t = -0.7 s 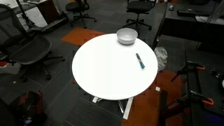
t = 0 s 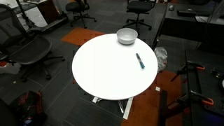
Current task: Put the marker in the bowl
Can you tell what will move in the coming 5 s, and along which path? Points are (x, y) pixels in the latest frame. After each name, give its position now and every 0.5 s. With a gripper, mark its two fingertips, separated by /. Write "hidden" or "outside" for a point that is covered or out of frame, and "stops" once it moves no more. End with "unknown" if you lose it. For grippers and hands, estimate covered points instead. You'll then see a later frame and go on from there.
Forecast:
gripper: outside outside/(195, 4) (187, 14)/(178, 21) (180, 29)/(166, 33) (171, 40)/(155, 41) (165, 49)/(150, 49) (159, 53)/(145, 53) (151, 57)/(137, 57) (146, 58)/(133, 58) stops

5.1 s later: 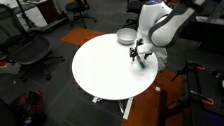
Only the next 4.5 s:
teal marker: (140, 61) (139, 59) (137, 57) (133, 40) (131, 30) (130, 26) (129, 29) (126, 38) stops
gripper: (145, 58)/(134, 60) (141, 60)/(136, 60) (138, 56)/(136, 57) (133, 39)/(130, 39) (129, 26)/(127, 26) (130, 24)/(128, 25) (130, 27)/(128, 27) (131, 26)/(124, 28) (134, 18)/(123, 20) (144, 13)/(132, 14)

